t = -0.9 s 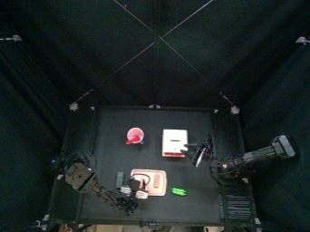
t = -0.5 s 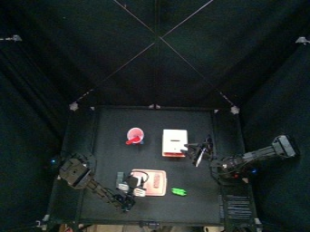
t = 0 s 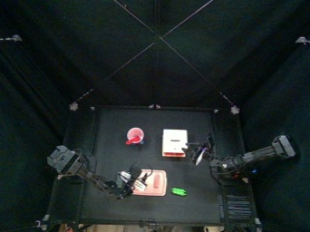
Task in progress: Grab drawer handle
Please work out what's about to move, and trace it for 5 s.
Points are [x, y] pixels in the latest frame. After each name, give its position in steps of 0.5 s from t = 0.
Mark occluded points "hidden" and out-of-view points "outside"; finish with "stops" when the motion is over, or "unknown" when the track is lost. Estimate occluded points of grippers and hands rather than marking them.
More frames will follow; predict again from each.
robot's left gripper: [141, 173] [140, 165] [147, 151] [148, 139] [155, 139] [162, 143] [162, 143] [161, 140] stops
robot's right gripper: [188, 148] [188, 149] [188, 150] [188, 150] [193, 151] [195, 157] [192, 159] [181, 161] [180, 160] [177, 158] [175, 156]

